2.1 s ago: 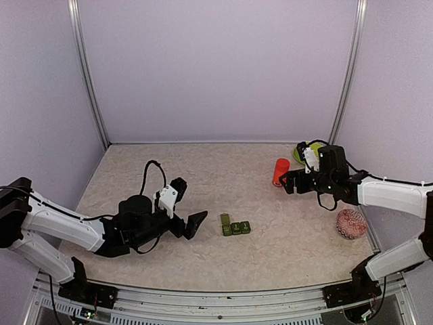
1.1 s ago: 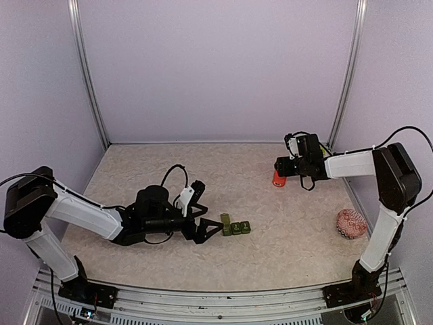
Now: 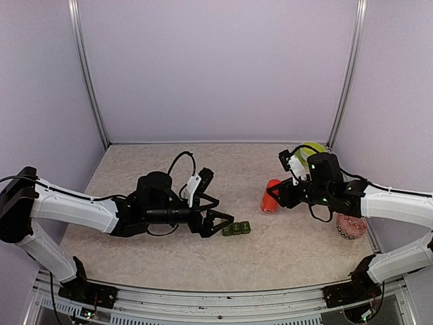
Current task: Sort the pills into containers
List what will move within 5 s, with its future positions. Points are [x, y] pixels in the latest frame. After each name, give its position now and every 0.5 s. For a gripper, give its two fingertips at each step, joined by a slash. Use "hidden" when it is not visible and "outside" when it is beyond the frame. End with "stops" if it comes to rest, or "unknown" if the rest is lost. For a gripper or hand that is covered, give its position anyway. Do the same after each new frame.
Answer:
red pill bottle: [271, 198] [271, 219] [271, 224] [271, 225] [271, 225] [271, 225] [272, 226] [271, 226] [268, 207] stops
red bottle cap: [274, 185] [273, 207] [273, 212] [273, 213] [273, 213] [273, 213] [275, 215] [273, 214] [267, 192] [262, 191] [261, 192]
robot's left gripper: [219, 203]/[233, 220] [220, 200]/[233, 219] [230, 191]/[244, 213] [248, 188]/[259, 213] [264, 202]/[269, 226] [272, 207]/[276, 227] [274, 211]/[277, 224] [273, 210]/[276, 222] [266, 185]/[269, 198] [261, 186]/[262, 200] [263, 186]/[263, 199]
robot's right gripper: [268, 191]/[279, 185] [267, 215]/[278, 208] [265, 222]/[279, 212] [275, 210]/[296, 200] [294, 207]/[319, 206] [298, 209]/[322, 209] [296, 212]/[320, 212] [292, 214]/[315, 211] [283, 221]/[296, 206] [285, 226]/[293, 201] [275, 231]/[281, 205]

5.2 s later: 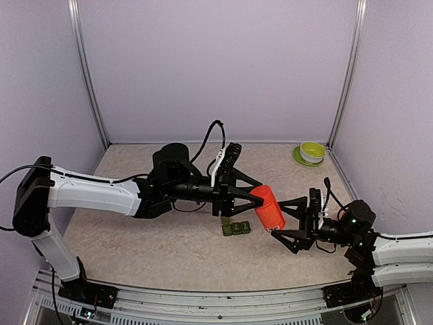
red pill bottle: [269, 210] [266, 207] [265, 201] [266, 199] [266, 200] [266, 201] [266, 202] [267, 201] [268, 201] [266, 206] [263, 213]
red bottle cap: [261, 193] [256, 190] [253, 185] [253, 183] [254, 184] [254, 186] [253, 186] [254, 186] [254, 188] [251, 193] [247, 201]
robot's left gripper: [261, 187]/[262, 201] [254, 183]/[255, 197] [252, 179]/[255, 193] [252, 176]/[254, 189] [254, 179]/[256, 191] [253, 181]/[255, 193] [252, 180]/[254, 192] [252, 180]/[256, 189] [251, 182]/[257, 190] [241, 185]/[239, 212] [243, 186]/[237, 220]
robot's right gripper: [273, 232]/[277, 205] [271, 229]/[273, 202] [270, 228]/[272, 199] [264, 225]/[265, 196] [261, 223]/[260, 197] [261, 217]/[260, 195] [258, 213]/[257, 197] [259, 209]/[262, 194] [259, 210]/[262, 195] [261, 218]/[259, 205] [260, 225]/[254, 216]

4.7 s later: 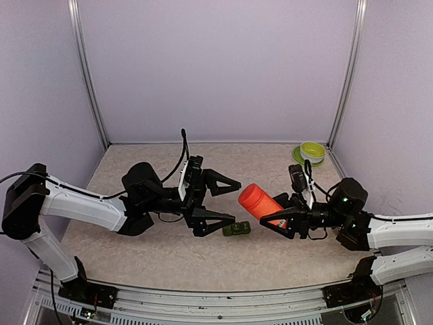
red pill bottle: [265, 208] [262, 215] [261, 216] [265, 200] [259, 206] [255, 208] [258, 205] [262, 202] [266, 199] [269, 199] [265, 205]
red bottle cap: [250, 195] [245, 203] [244, 205] [251, 186] [243, 194] [239, 197] [244, 192] [248, 189] [252, 185] [254, 185] [250, 192]
robot's left gripper: [240, 186]/[234, 219] [243, 190]/[238, 221] [244, 196]/[240, 215] [249, 177]/[252, 187] [252, 184]/[257, 193] [258, 184]/[261, 201] [258, 184]/[262, 202] [257, 184]/[262, 202] [257, 185]/[261, 203] [247, 180]/[251, 199] [250, 185]/[251, 201]
robot's right gripper: [261, 219]/[257, 208] [259, 228]/[252, 218] [258, 229]/[250, 220] [258, 209]/[258, 195] [255, 214]/[257, 200] [244, 222]/[245, 208] [251, 215]/[253, 202] [255, 211]/[258, 198] [260, 207]/[263, 193] [261, 210]/[263, 195] [257, 218]/[258, 202]

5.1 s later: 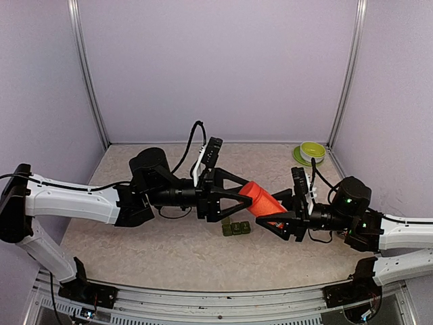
red pill bottle: [265, 206] [265, 205] [268, 208] [269, 208] [259, 215] [259, 210] [261, 207] [263, 206] stops
red bottle cap: [250, 193] [250, 192] [252, 197] [253, 197] [243, 204] [244, 197] [247, 193] [249, 192] stops
robot's left gripper: [250, 185]/[251, 201] [250, 186]/[251, 197] [250, 192]/[254, 199] [249, 183]/[256, 196] [255, 188]/[258, 206] [254, 187]/[258, 205] [250, 187]/[255, 202] [249, 191]/[252, 200] stops
robot's right gripper: [257, 218]/[258, 202] [257, 217]/[258, 202] [260, 220]/[263, 204] [260, 220]/[264, 204] [252, 227]/[253, 212] [251, 221]/[253, 206] [254, 214]/[257, 200] [256, 216]/[258, 201] stops

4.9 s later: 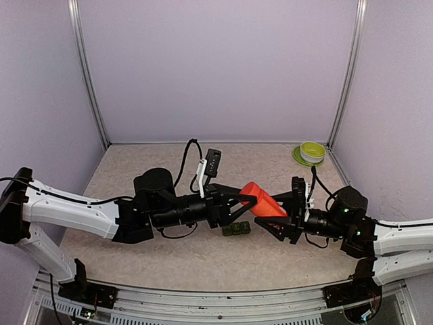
red pill bottle: [265, 206] [268, 202] [259, 212] [259, 210] [260, 208] [261, 207] [266, 209] [274, 206] [280, 205] [279, 207] [278, 208]
red bottle cap: [250, 193] [253, 190] [244, 200] [244, 197] [245, 195] [245, 193] [240, 187] [222, 196] [205, 206] [194, 218] [194, 226]
robot's left gripper: [247, 193]/[255, 199] [245, 184]/[258, 196] [245, 179]/[250, 200] [251, 189]/[252, 212] [250, 187]/[252, 207] [247, 190]/[249, 201] [241, 181]/[245, 189] [225, 189]/[234, 196] [199, 203]/[211, 209] [190, 217]/[202, 223] [189, 227]/[201, 232]
robot's right gripper: [257, 217]/[261, 200] [258, 214]/[263, 198] [252, 224]/[253, 209] [248, 226]/[247, 211] [255, 217]/[256, 202] [253, 219]/[254, 204] [256, 220]/[258, 204] [268, 215]/[271, 198] [271, 216]/[274, 199] stops

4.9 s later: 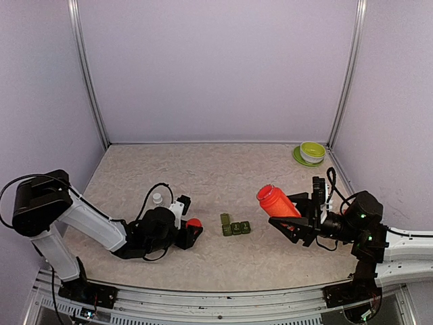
red pill bottle: [279, 207] [276, 213] [273, 218] [269, 221] [267, 221] [265, 221] [266, 221] [266, 221] [267, 225] [265, 231] [260, 230]
red bottle cap: [194, 225] [195, 228] [196, 231] hidden hidden hidden hidden [205, 235] stops
green pill organizer: [235, 227] [235, 227] [235, 227] [235, 227] [236, 226] [237, 226] [243, 226] [247, 225] stops
robot's left gripper: [189, 224]/[201, 229] [191, 228]/[203, 233] [186, 226]/[208, 234] [196, 217]/[221, 225] [191, 219]/[217, 226] [198, 220]/[224, 228] [204, 217]/[229, 224] [210, 213]/[235, 219] stops
robot's right gripper: [271, 218]/[274, 201] [267, 226]/[271, 210] [266, 229]/[270, 213] [261, 231]/[266, 216] [260, 231]/[265, 217] [257, 231]/[264, 218] [257, 230]/[264, 218] [259, 228]/[266, 217] [260, 232]/[267, 222] [259, 240]/[266, 229] [256, 238]/[262, 228]

